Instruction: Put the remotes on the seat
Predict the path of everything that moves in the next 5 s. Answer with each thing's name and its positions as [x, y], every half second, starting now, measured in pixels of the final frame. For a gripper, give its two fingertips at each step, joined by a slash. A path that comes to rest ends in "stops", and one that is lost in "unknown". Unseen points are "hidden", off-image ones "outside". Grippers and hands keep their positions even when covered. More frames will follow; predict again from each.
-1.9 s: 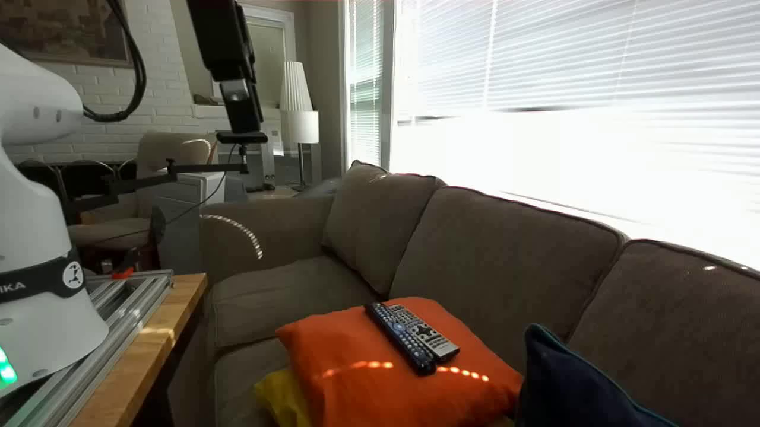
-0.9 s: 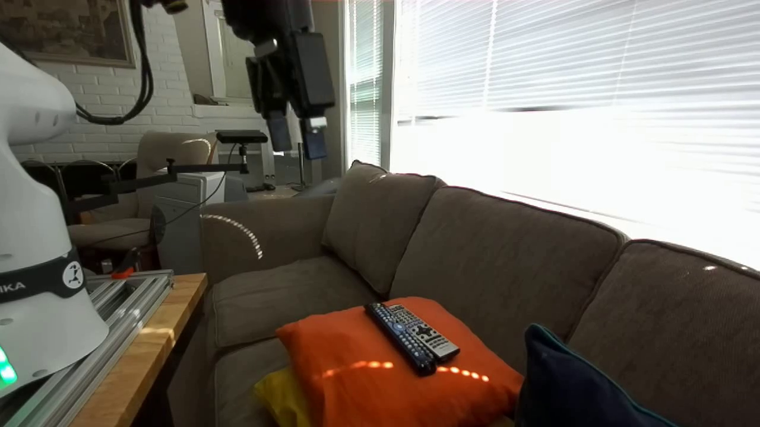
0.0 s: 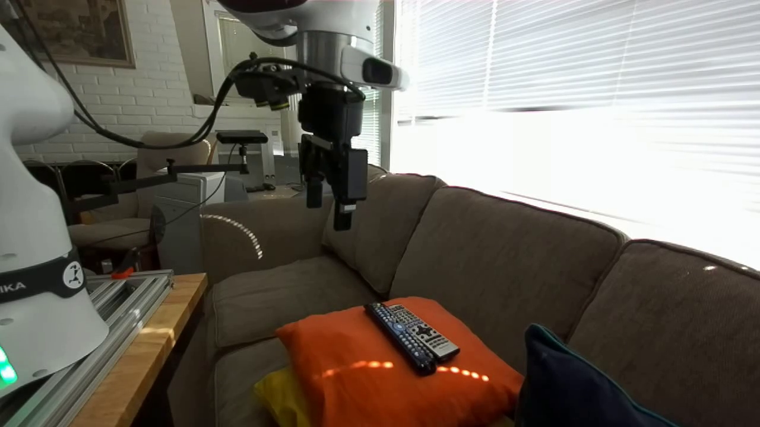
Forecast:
gripper: [342, 229]/[316, 209] [348, 230]/[327, 211] [357, 265]/[356, 244] [358, 286]/[370, 264] [372, 301]/[391, 279] [379, 321]/[401, 299] [387, 331]/[402, 307] [393, 342]/[408, 317] [400, 343]/[411, 326] stops

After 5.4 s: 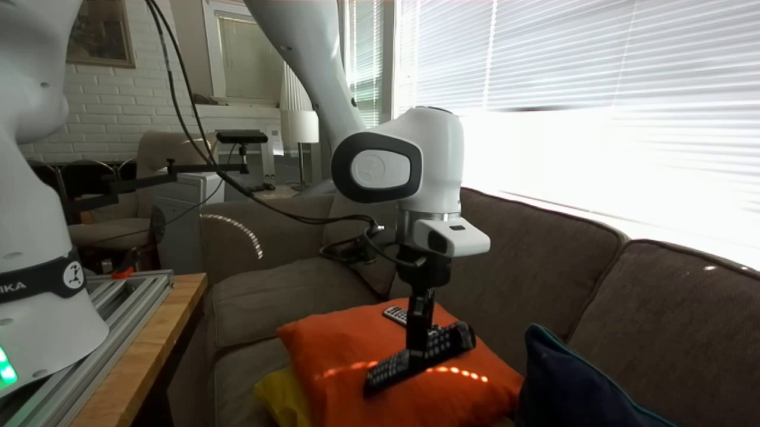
silver remote control: [426, 329] [426, 329] [426, 329] [426, 329] [426, 329] [426, 329] [428, 329] [429, 329] [426, 331] [408, 362] [394, 404]
gripper: [417, 367]/[421, 347] [421, 392]/[415, 368] [420, 390]/[414, 366] [414, 353]/[412, 319] [411, 328]/[416, 298] [419, 337]/[421, 308] [432, 342]/[432, 313] [437, 343]/[438, 327] [434, 340]/[433, 324] [424, 371]/[414, 351] [417, 426]/[399, 400]

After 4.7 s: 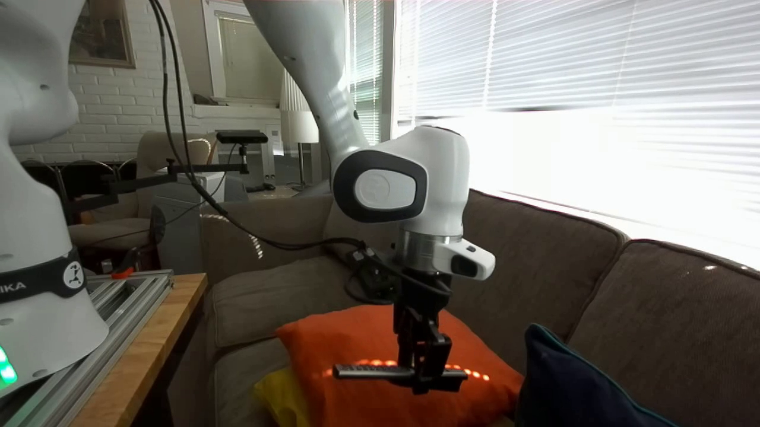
silver remote control: [400, 376] [394, 409] [405, 412] [431, 422] hidden hidden hidden hidden hidden hidden hidden
gripper: [420, 391]/[406, 368] [416, 426]/[398, 400] [430, 425]/[410, 399] outside/[436, 415] outside/[461, 426] outside/[464, 423] outside/[464, 410] outside/[434, 395] outside/[410, 420] outside outside

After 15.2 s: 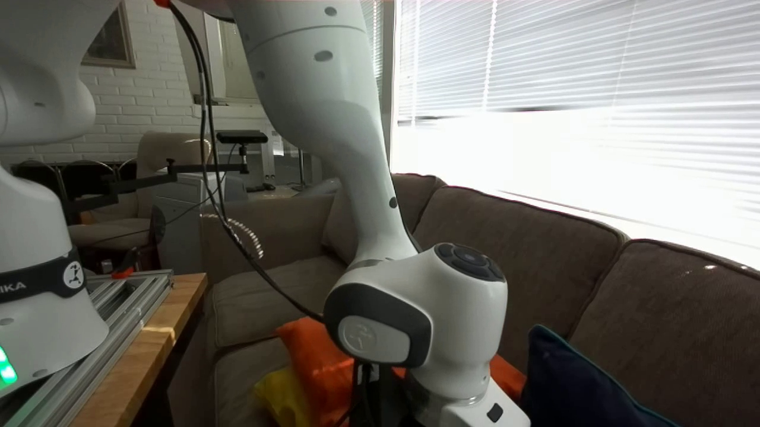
gripper: outside outside outside outside outside outside outside outside outside outside outside/[488, 415]

